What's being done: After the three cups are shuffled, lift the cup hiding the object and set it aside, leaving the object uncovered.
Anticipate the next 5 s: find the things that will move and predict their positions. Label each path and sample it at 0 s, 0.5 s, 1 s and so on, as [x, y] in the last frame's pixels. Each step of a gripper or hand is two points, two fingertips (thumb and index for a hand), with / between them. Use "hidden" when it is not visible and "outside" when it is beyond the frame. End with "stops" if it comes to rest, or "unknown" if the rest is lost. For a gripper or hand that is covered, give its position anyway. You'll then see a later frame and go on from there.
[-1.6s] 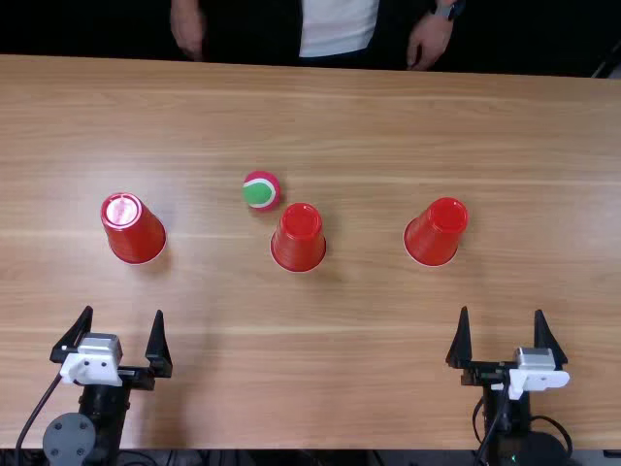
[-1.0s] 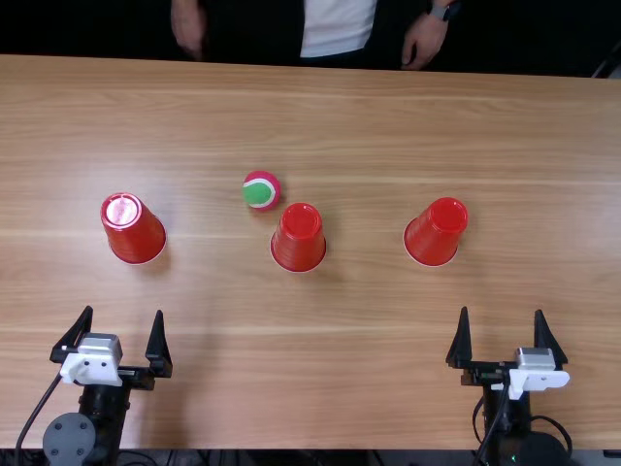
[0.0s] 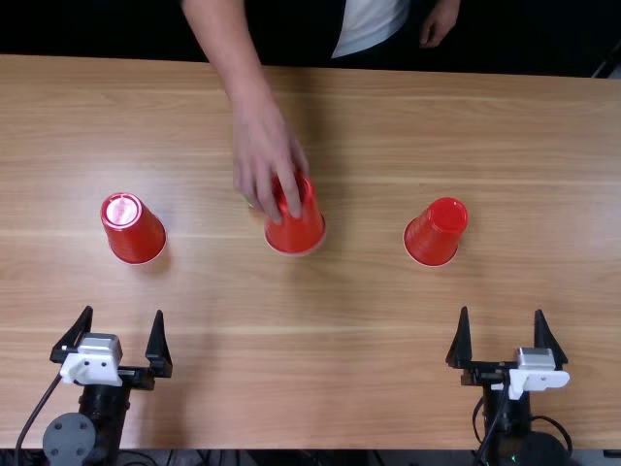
red plastic cup: [133, 228] [133, 228] [133, 228] [133, 228] [133, 228] [133, 228] [133, 228] [133, 228] [133, 228] [133, 228] [180, 261]
red plastic cup: [294, 215] [285, 210] [284, 216] [292, 233] [294, 232] [312, 246] [391, 258] [438, 227] stops
red plastic cup: [435, 232] [435, 232] [435, 232] [435, 232] [435, 233] [414, 225] [326, 212] [287, 235] [291, 233] [291, 233] [249, 210]
hand on the left: [307, 175]/[296, 215] [297, 175]/[290, 212] [297, 180]/[291, 217] [299, 165]/[291, 202] [273, 104]/[270, 127] [314, 193]/[318, 222] [395, 206]/[401, 237] [447, 181]/[453, 203] [347, 136]/[350, 154] [200, 133]/[192, 166] [190, 198]/[181, 235]
hand on the right: [423, 43]/[425, 48] [420, 48]/[422, 52] [418, 50]/[420, 54] [424, 51]/[426, 59] [444, 95]/[446, 116] [413, 179]/[422, 209] [328, 173]/[329, 195] [286, 180]/[279, 205] [346, 127]/[344, 150] [347, 129]/[347, 157] [263, 154]/[256, 180]

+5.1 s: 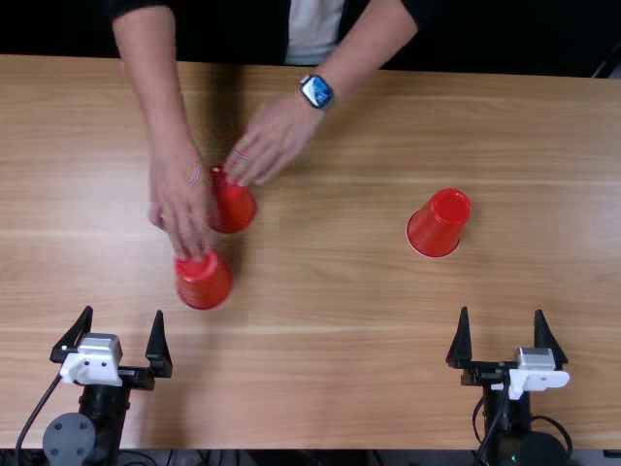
red plastic cup: [203, 278] [276, 244] [291, 238] stops
red plastic cup: [228, 199] [167, 218] [153, 224] stops
hand on the left: [213, 219]/[207, 252] [280, 192]/[287, 219] [252, 103]/[251, 124] [205, 7]/[193, 22] [231, 23]/[226, 38] [212, 18]/[209, 34] [204, 29]/[201, 45] [220, 38]/[217, 55] [223, 37]/[220, 53] [227, 35]/[224, 51] [229, 35]/[226, 51]
hand on the right: [236, 153]/[227, 176] [171, 163]/[154, 186] [269, 108]/[258, 124] [402, 41]/[399, 49] [442, 47]/[438, 57] [432, 49]/[432, 56] [415, 46]/[413, 54] [426, 58]/[423, 64] [427, 59]/[424, 65] stops
robot's left gripper: [90, 307]/[157, 311] [90, 307]/[157, 311] [90, 307]/[157, 311] [90, 307]/[157, 311] [90, 307]/[157, 311] [88, 306]/[157, 311] [71, 290]/[145, 292] [41, 260]/[125, 257] [44, 262]/[126, 257] [53, 264]/[132, 258] [58, 261]/[135, 255]
robot's right gripper: [468, 306]/[539, 309] [468, 306]/[539, 309] [468, 306]/[539, 309] [468, 306]/[539, 309] [468, 306]/[539, 309] [471, 305]/[543, 308] [482, 289]/[558, 290] [492, 265]/[571, 265] [481, 250]/[556, 249] [465, 239]/[535, 236] [450, 207]/[514, 204]

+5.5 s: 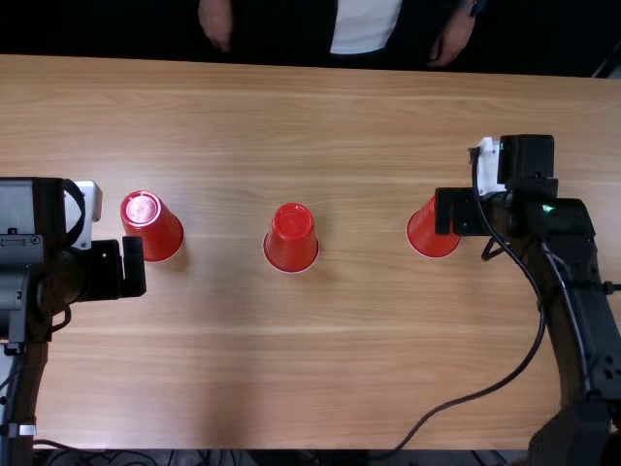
red plastic cup: [438, 223] [438, 223] [438, 223] [444, 215] [464, 207] [486, 231] [503, 280] [497, 286] [491, 290] [491, 290] hidden
robot's left gripper: [59, 260]/[136, 254] [59, 259]/[136, 253] [61, 258]/[137, 252] [62, 257]/[137, 251] [62, 259]/[138, 253] [62, 260]/[138, 254] [63, 261]/[139, 256] [63, 262]/[139, 257] [63, 261]/[139, 256] [57, 265]/[135, 260] [55, 294]/[134, 289]
robot's right gripper: [438, 202]/[498, 200] [423, 204]/[480, 200] [419, 208]/[467, 205] [426, 209]/[460, 207] [448, 191]/[487, 188] [499, 216]/[539, 219] [497, 267]/[535, 273] [487, 267]/[532, 274] [490, 251]/[548, 258] [442, 220]/[508, 212] [412, 240]/[478, 226]

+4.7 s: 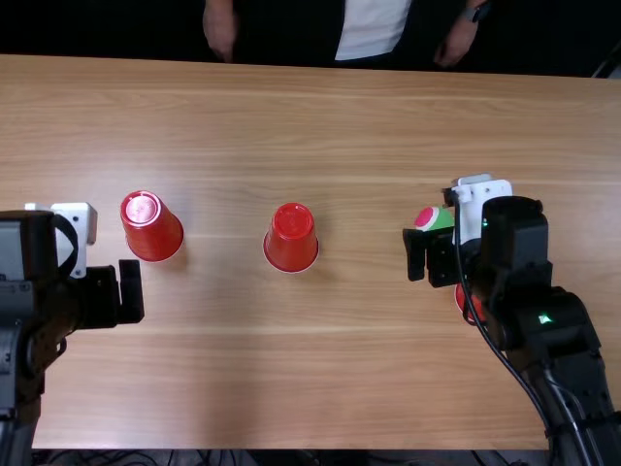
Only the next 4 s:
robot's left gripper: [56, 276]/[135, 271] [54, 311]/[133, 306] [61, 351]/[138, 346] [62, 357]/[136, 353] [54, 354]/[126, 344] [59, 323]/[128, 315] [67, 312]/[135, 308] stops
robot's right gripper: [407, 228]/[472, 215] [422, 270]/[491, 256] [461, 334]/[533, 329] [465, 366]/[536, 365] [460, 363]/[530, 361] [477, 310]/[552, 309] [456, 309]/[524, 307] stops

